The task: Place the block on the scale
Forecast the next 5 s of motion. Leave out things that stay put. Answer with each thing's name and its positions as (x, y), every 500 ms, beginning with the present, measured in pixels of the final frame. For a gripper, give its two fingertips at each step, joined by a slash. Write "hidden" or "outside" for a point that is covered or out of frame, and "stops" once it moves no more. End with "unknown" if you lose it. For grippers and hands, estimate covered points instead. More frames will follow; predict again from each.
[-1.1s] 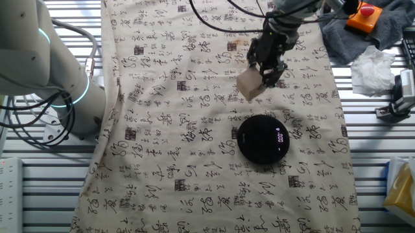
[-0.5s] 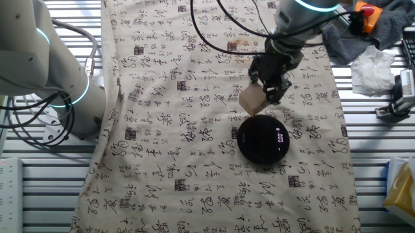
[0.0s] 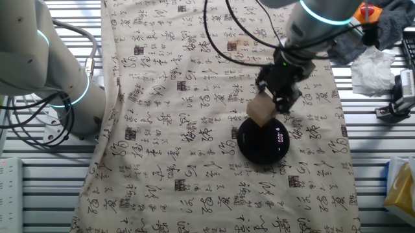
wooden block: (261, 109) (269, 119) (269, 122) (269, 125) (267, 129) (267, 131) stops
gripper: (261, 101)/(274, 116) (266, 109)/(280, 124) (265, 112)/(280, 126) (263, 117)/(279, 131) (262, 120)/(279, 133) (261, 121)/(278, 134) stops

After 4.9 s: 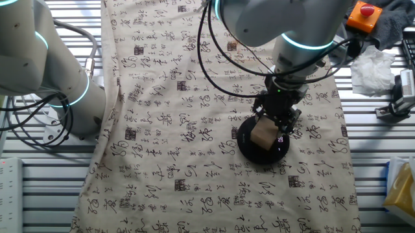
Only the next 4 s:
gripper: (260, 124)/(277, 136) (260, 124)/(277, 136) (260, 123)/(278, 136) (259, 120)/(281, 136) (264, 113)/(286, 132) (274, 107)/(287, 124) (281, 101)/(284, 109) (283, 89)/(283, 89) (282, 81)/(282, 81)

